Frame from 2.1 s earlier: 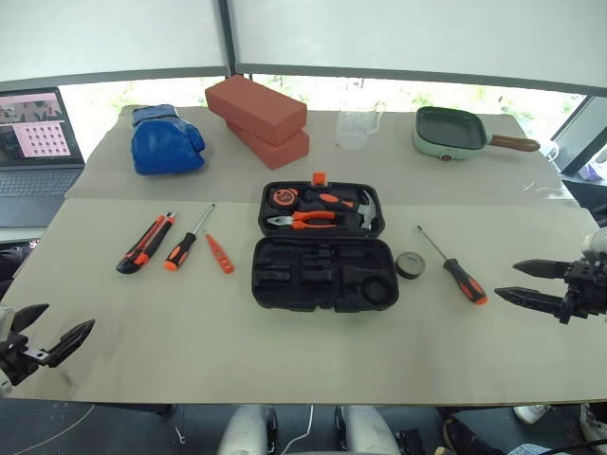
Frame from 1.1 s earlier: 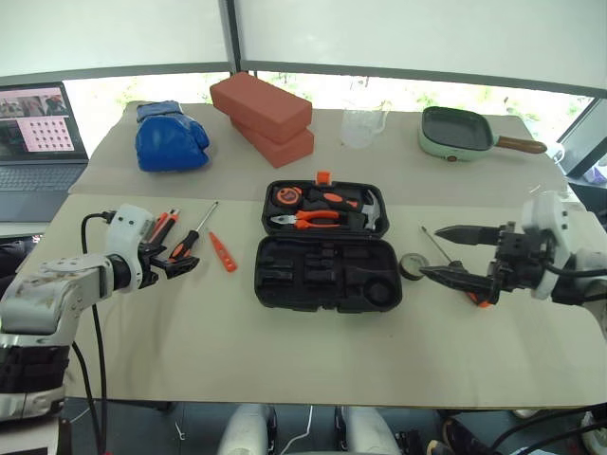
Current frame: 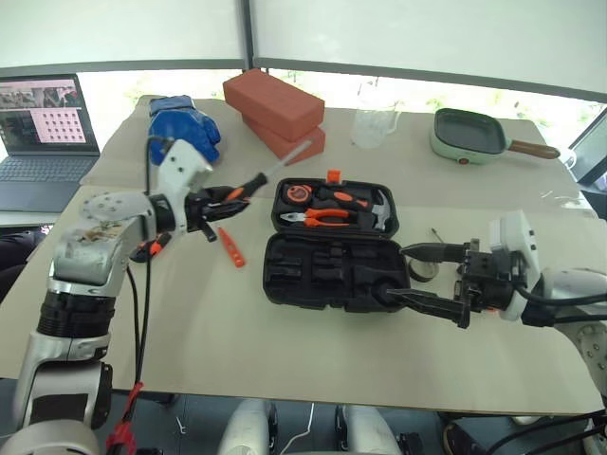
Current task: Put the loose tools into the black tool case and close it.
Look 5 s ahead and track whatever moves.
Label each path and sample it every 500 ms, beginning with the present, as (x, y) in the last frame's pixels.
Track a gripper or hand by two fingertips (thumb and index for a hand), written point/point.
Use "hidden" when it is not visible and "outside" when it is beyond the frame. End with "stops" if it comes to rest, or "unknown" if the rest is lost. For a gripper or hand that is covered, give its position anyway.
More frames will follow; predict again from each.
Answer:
black tool case: (336, 245) (336, 245) (335, 244) (333, 243) (333, 243) (331, 242) (331, 242) (328, 243) stops
black and orange screwdriver: (259, 180) (314, 239) (312, 242) (315, 242) (315, 242) (313, 242) (313, 243) (311, 244) (309, 245) stops
black and orange screwdriver: (471, 276) (470, 275) (469, 274) (469, 274) (469, 274) (467, 273) (466, 272) (462, 272) (460, 272) (436, 239) (375, 238)
roll of black tape: (423, 268) (421, 266) (421, 266) (421, 266) (421, 266) (420, 265) (419, 265) (416, 266) stops
left gripper: (241, 191)/(249, 202) (289, 237)/(286, 248) (292, 236)/(288, 251) (300, 234)/(297, 254) (304, 240)/(303, 246) (307, 222)/(305, 229) (303, 213)/(304, 230) (283, 245)/(286, 288) (275, 252)/(280, 300) (256, 253)/(265, 299) (242, 256)/(256, 300)
right gripper: (399, 250)/(385, 292) (427, 261)/(405, 297) (434, 262)/(409, 297) (431, 261)/(406, 296) (431, 258)/(404, 293) (454, 266)/(422, 295) (504, 288)/(465, 310) (534, 302)/(498, 320) (491, 284)/(466, 297) (454, 247)/(436, 257) (394, 236)/(385, 247)

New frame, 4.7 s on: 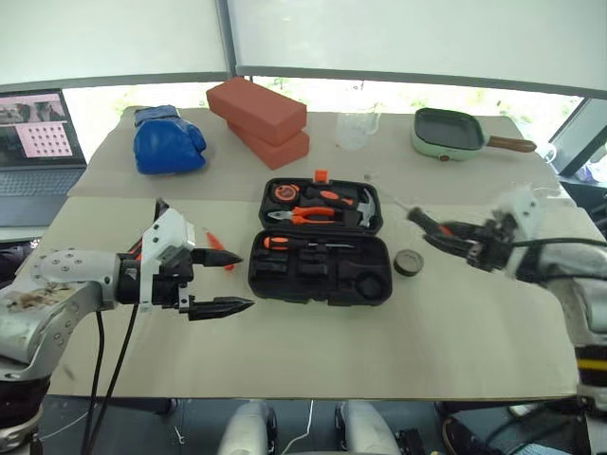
black and orange screwdriver: (419, 217) (346, 251) (342, 255) (341, 255) (340, 255) (339, 255) (339, 255) (343, 255) stops
orange and black utility knife: (148, 242) (154, 237) (150, 238) (150, 238) (150, 238) (150, 238) (148, 237) (155, 234) (155, 233) (156, 233) (160, 232)
left gripper: (244, 259)/(255, 302) (241, 254)/(256, 299) (243, 242)/(260, 285) (244, 241)/(261, 284) (247, 240)/(264, 282) (247, 240)/(264, 282) (230, 243)/(251, 279) (171, 263)/(205, 281) (190, 246)/(217, 257) (220, 235)/(246, 242) (223, 239)/(245, 239)
right gripper: (439, 225)/(423, 237) (363, 244)/(360, 254) (358, 247)/(355, 263) (345, 247)/(342, 257) (332, 246)/(330, 253) (331, 246)/(329, 253) (324, 224)/(323, 235) (343, 224)/(340, 263) (351, 232)/(342, 280) (356, 236)/(341, 284) (358, 232)/(342, 284)
human hand: outside outside outside outside outside (1, 204)/(9, 201) (1, 203)/(9, 201) (1, 198)/(9, 194) (0, 196)/(7, 192) stops

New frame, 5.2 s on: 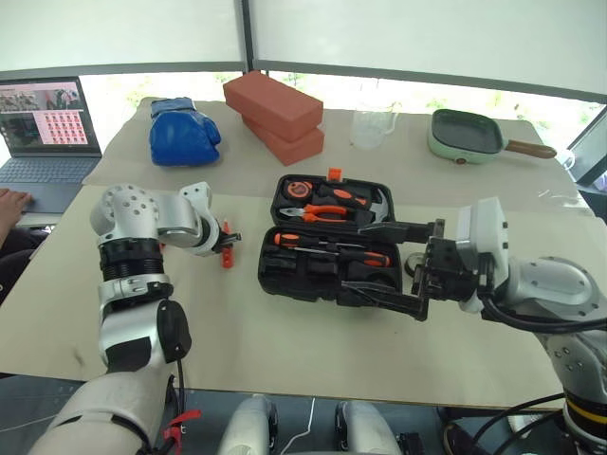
orange voltage tester pen: (227, 245) (256, 213) (296, 254) (302, 255) (300, 256) (300, 254) (302, 254) (302, 254) (301, 254) (298, 254) (293, 254)
left gripper: (224, 239)/(240, 237) (249, 210)/(255, 222) (287, 247)/(284, 258) (296, 250)/(293, 260) (293, 245)/(290, 261) (289, 228)/(284, 256) (303, 248)/(301, 254) (303, 248)/(301, 254) (306, 247)/(303, 253) (299, 247)/(296, 253) (131, 254)/(170, 270)
right gripper: (358, 230)/(341, 283) (369, 241)/(353, 290) (375, 246)/(357, 296) (376, 244)/(355, 291) (376, 243)/(354, 289) (376, 243)/(354, 287) (378, 243)/(356, 288) (378, 243)/(356, 287) (378, 240)/(357, 282) (372, 242)/(350, 285) (340, 234)/(331, 282)

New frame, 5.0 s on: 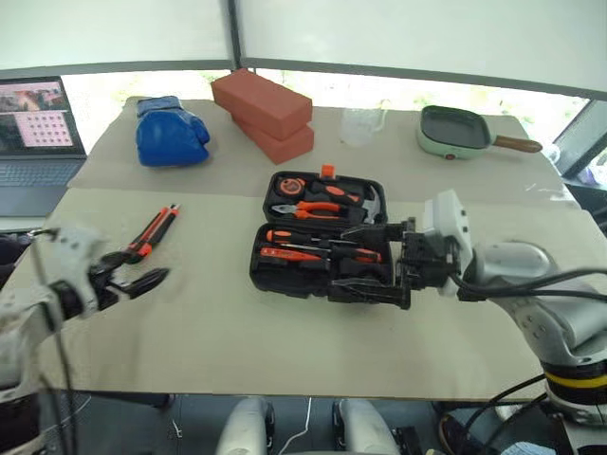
orange and black utility knife: (151, 234) (158, 231) (155, 231) (186, 216) (263, 242) (304, 272) (313, 273) (311, 276) stops
left gripper: (131, 254)/(170, 270) (106, 232)/(144, 250) (138, 235)/(165, 250) (176, 219)/(191, 232) (244, 240)/(247, 254) (280, 266)/(277, 280) (289, 266)/(285, 280) (291, 258)/(289, 287) (301, 247)/(296, 264) (306, 269)/(303, 275) (298, 270)/(294, 275)
right gripper: (340, 234)/(331, 282) (336, 242)/(326, 289) (339, 248)/(327, 295) (348, 245)/(333, 291) (362, 256)/(344, 301) (372, 264)/(352, 307) stops

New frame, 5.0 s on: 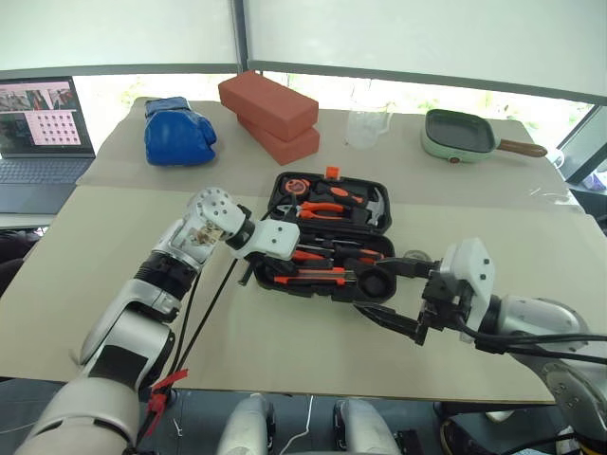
roll of black tape: (415, 264) (419, 264) (419, 264) (419, 264) (417, 264) (417, 264) (419, 264) (403, 251) (379, 277) (377, 282) (377, 282)
left gripper: (298, 270)/(294, 275) (306, 266)/(303, 271) (324, 270)/(320, 276) (322, 266)/(318, 273) (312, 239)/(308, 262) (297, 232)/(294, 280) (292, 222)/(301, 269) (296, 226)/(302, 275) (296, 232)/(301, 279) (279, 230)/(286, 269) (250, 233)/(258, 250)
right gripper: (374, 263)/(353, 303) (375, 263)/(353, 303) (376, 264)/(354, 304) (384, 263)/(360, 302) (415, 257)/(388, 290) (434, 246)/(409, 273) (411, 263)/(401, 274) (394, 252)/(386, 258) (370, 277)/(363, 287) (386, 269)/(377, 283) (417, 249)/(407, 261)

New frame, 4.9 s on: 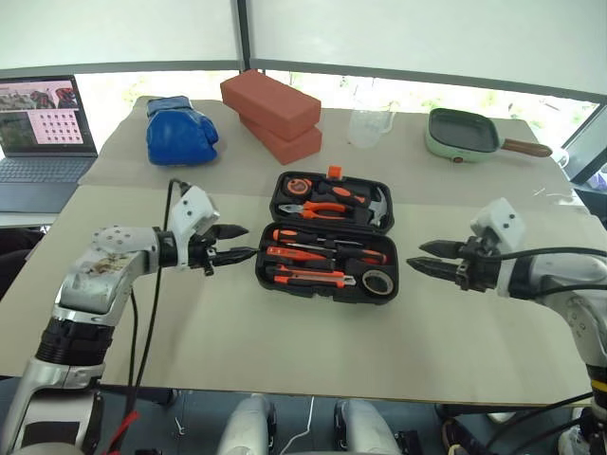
black tool case: (328, 238) (328, 238) (331, 239) (326, 271) (325, 288) (325, 288) (325, 288) (326, 278) (327, 268) (326, 271) (315, 295)
black and orange screwdriver: (311, 239) (311, 239) (313, 241) (306, 273) (303, 289) (303, 289) (303, 289) (304, 286) (305, 283) (302, 286) (292, 288)
black and orange screwdriver: (343, 252) (343, 252) (346, 254) (342, 287) (342, 304) (342, 304) (342, 304) (342, 300) (342, 296) (339, 300) (329, 302)
orange voltage tester pen: (299, 254) (299, 254) (301, 257) (293, 293) (290, 311) (290, 311) (290, 311) (292, 309) (293, 306) (289, 308) (278, 309)
orange and black utility knife: (309, 277) (309, 277) (313, 281) (306, 320) (305, 340) (305, 340) (305, 340) (308, 337) (310, 335) (305, 336) (292, 337)
roll of black tape: (377, 282) (377, 282) (381, 284) (381, 323) (384, 342) (384, 342) (384, 342) (385, 336) (386, 330) (381, 334) (369, 338)
left gripper: (249, 230)/(259, 250) (254, 245)/(254, 248) (260, 250)/(260, 254) (249, 286)/(248, 291) (244, 308)/(243, 313) (243, 241)/(259, 249) (256, 244)/(265, 250) (255, 241)/(260, 247) (253, 238)/(256, 244) (251, 242)/(255, 248) (220, 250)/(238, 265)
right gripper: (418, 247)/(406, 261) (413, 258)/(410, 261) (400, 258)/(399, 263) (402, 292)/(401, 297) (403, 306)/(402, 311) (414, 244)/(396, 254) (387, 253)/(380, 258) (390, 246)/(385, 251) (393, 238)/(389, 244) (397, 248)/(394, 254) (404, 274)/(392, 288)

